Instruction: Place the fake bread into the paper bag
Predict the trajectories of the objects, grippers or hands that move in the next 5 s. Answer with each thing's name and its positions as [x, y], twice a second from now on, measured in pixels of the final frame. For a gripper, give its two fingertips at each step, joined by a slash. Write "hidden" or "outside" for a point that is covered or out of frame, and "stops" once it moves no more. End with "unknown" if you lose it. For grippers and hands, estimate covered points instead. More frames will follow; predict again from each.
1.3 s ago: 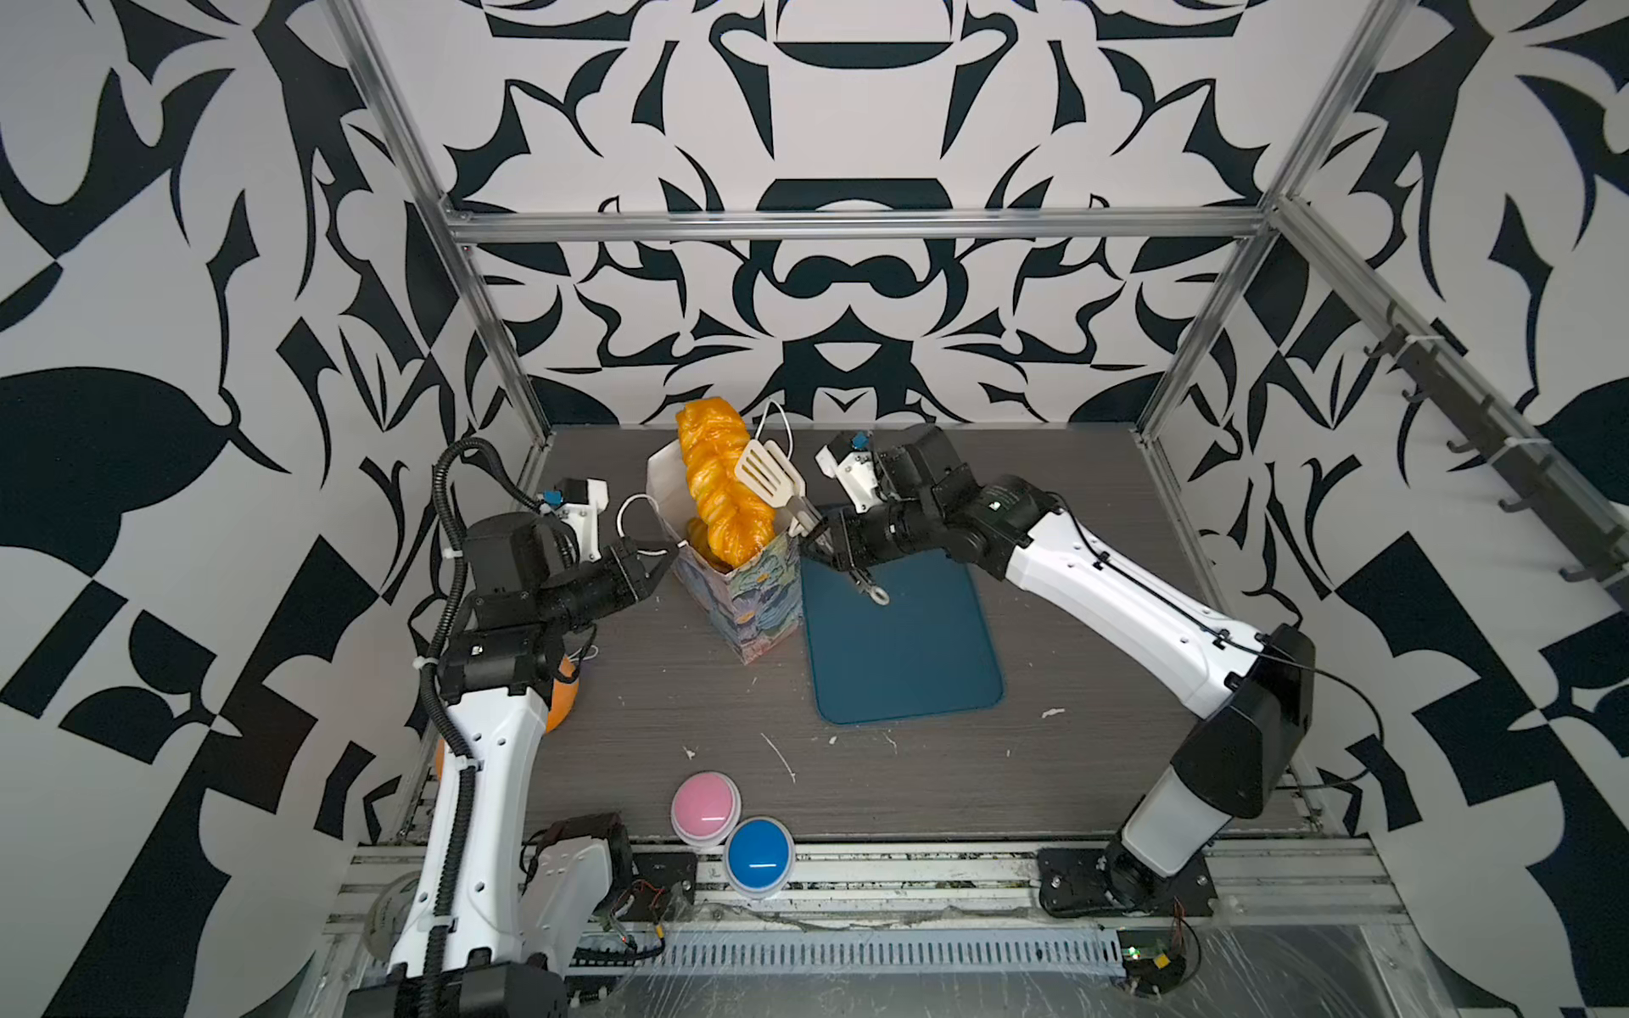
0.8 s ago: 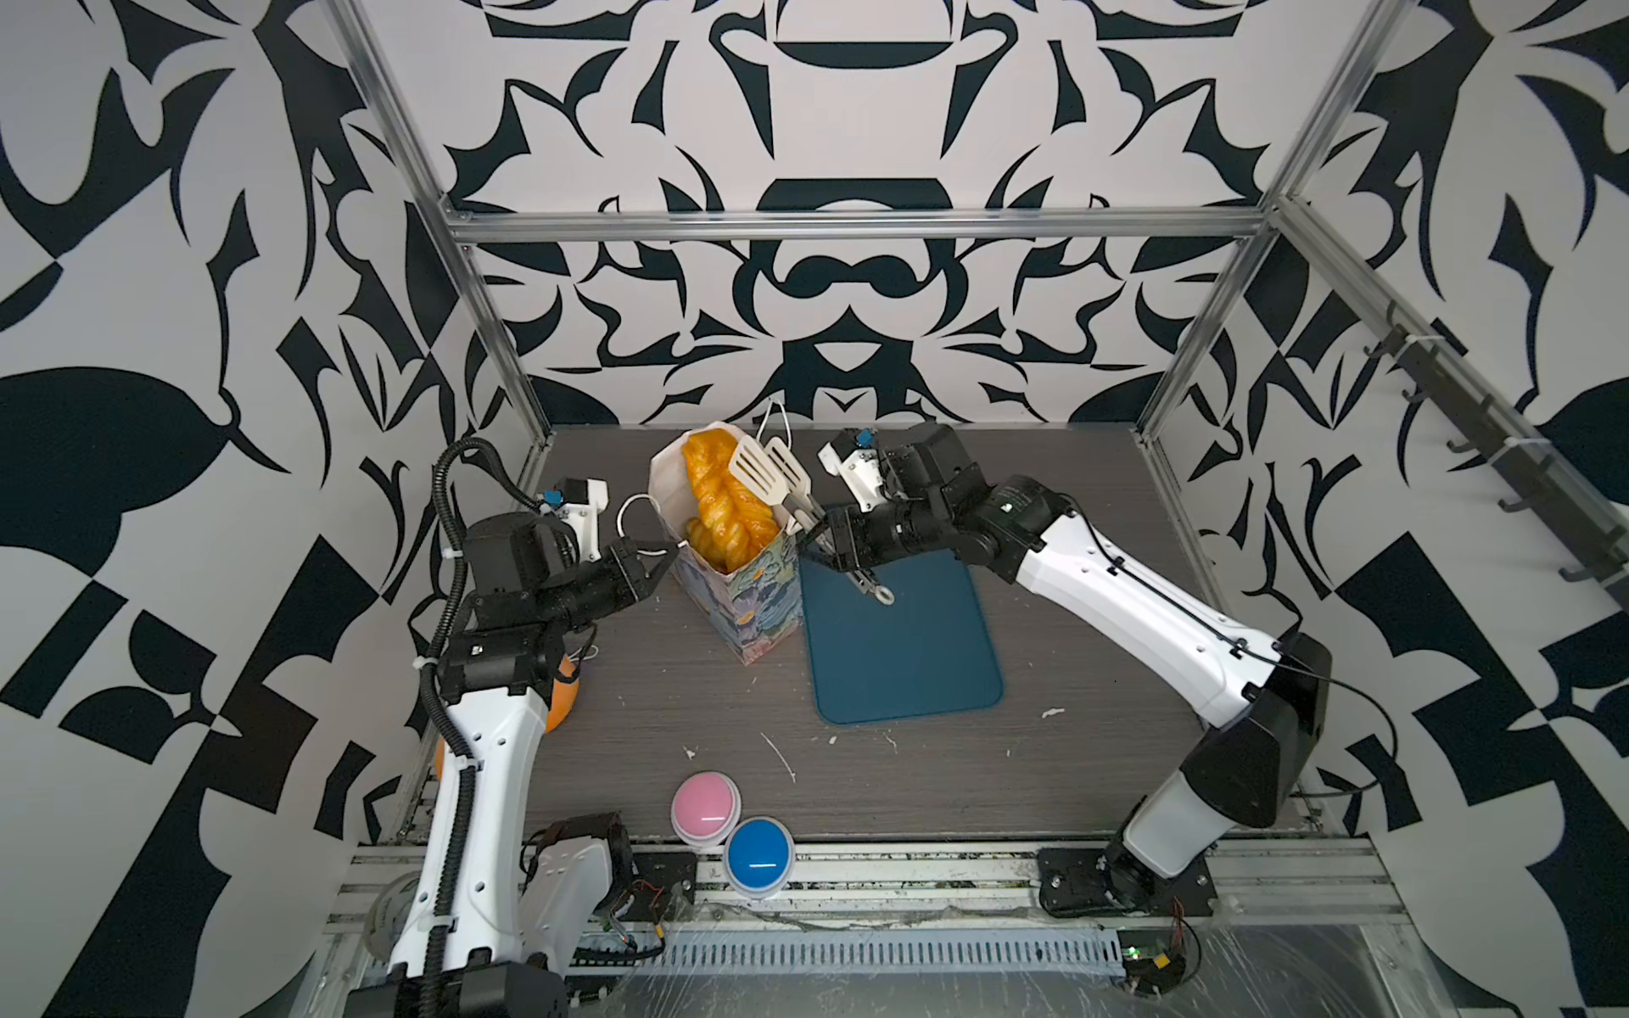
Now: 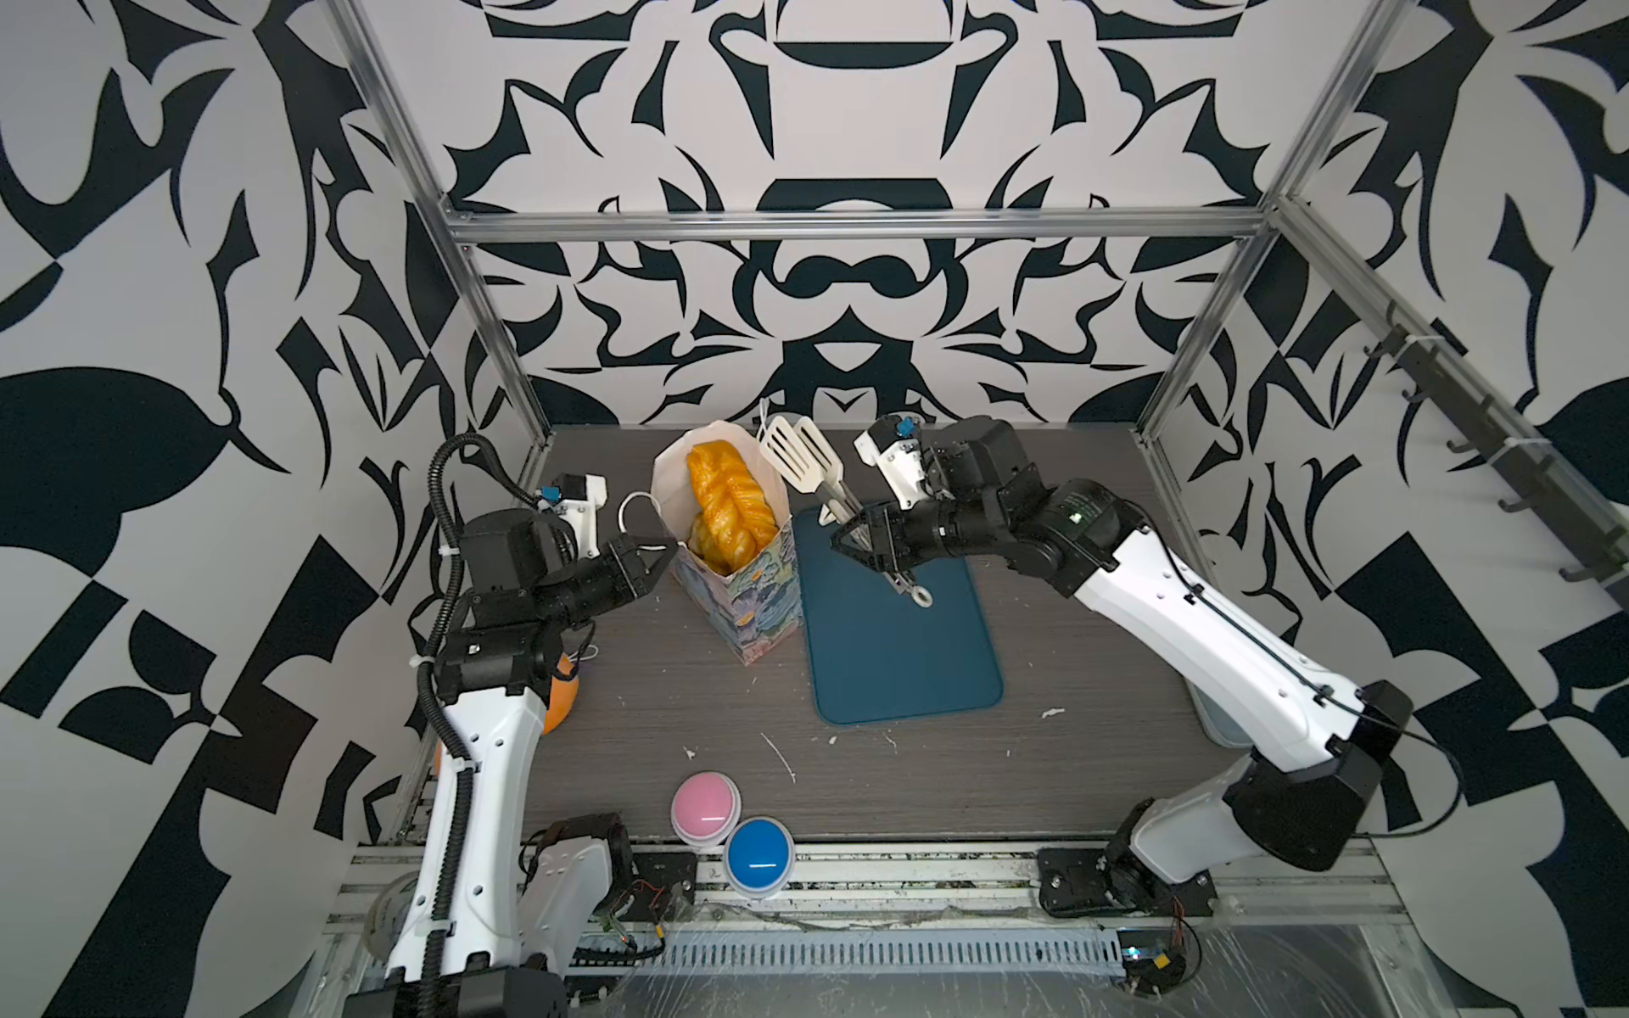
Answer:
tongs with white slotted tips: [835, 496] [891, 485] [948, 477] [993, 497] [1025, 516] [1032, 539] [1039, 560] [1045, 577] [1049, 592] stops
robot's left gripper: [674, 545]/[677, 543] [654, 538]/[683, 527] [639, 552]/[688, 537] [631, 588]/[685, 573] [625, 608]/[681, 588] [612, 617]/[673, 605] stops
robot's right gripper: [831, 542]/[849, 536] [872, 526]/[891, 521] [939, 518]/[957, 518] [980, 527]/[997, 531] [1009, 546]/[1026, 553] [1016, 568]/[1034, 575] [1019, 589]/[1037, 596] [1023, 606]/[1040, 613] [1030, 620]/[1048, 626] [1030, 617]/[1055, 624] [1027, 616]/[1062, 626]

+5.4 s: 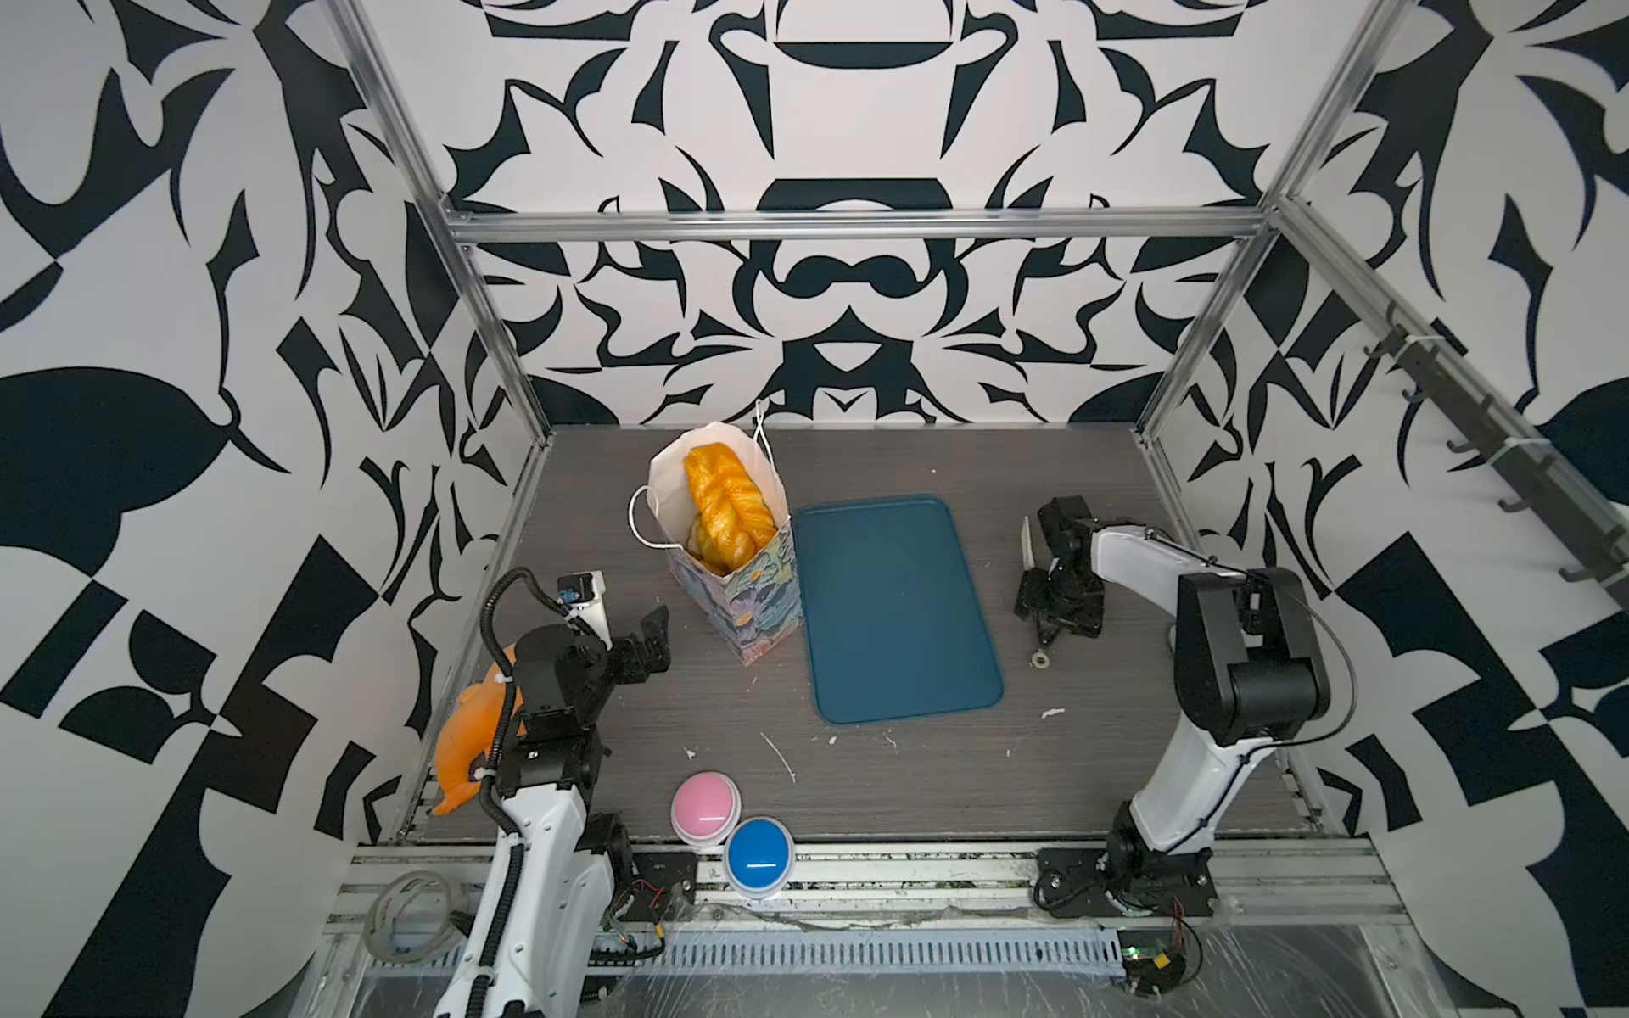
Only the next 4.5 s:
robot's left gripper: [599, 614]/[664, 609] [599, 612]/[664, 607] [601, 607]/[665, 604] [610, 591]/[671, 590] [617, 578]/[677, 579] [626, 577]/[683, 580] stops
robot's right gripper: [1025, 617]/[1071, 631] [1027, 608]/[1085, 627] [1021, 560]/[1081, 573] [1015, 552]/[1082, 555] [1033, 559]/[1101, 562] [1043, 567]/[1109, 570] [1035, 565]/[1099, 566] [1023, 589]/[1083, 587] stops

